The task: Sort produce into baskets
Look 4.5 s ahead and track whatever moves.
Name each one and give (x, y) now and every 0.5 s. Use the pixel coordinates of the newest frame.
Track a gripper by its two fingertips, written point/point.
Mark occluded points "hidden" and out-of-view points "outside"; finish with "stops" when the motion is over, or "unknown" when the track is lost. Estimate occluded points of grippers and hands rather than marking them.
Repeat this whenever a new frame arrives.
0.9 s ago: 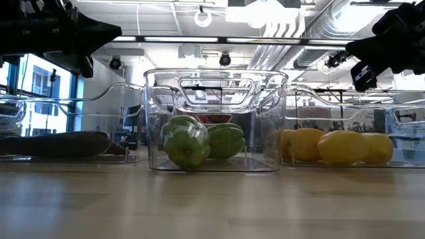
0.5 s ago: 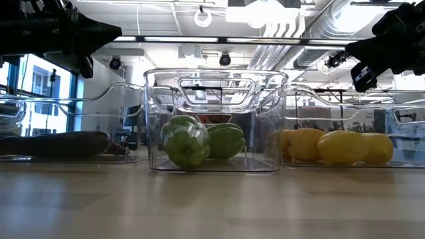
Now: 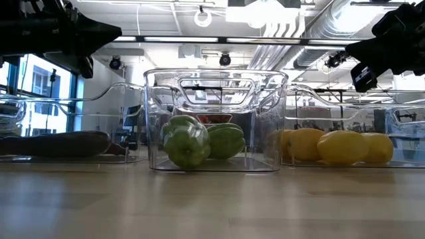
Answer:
robot's left gripper: (121, 32)/(121, 32) (107, 40)/(107, 40) (106, 57)/(105, 56) stops

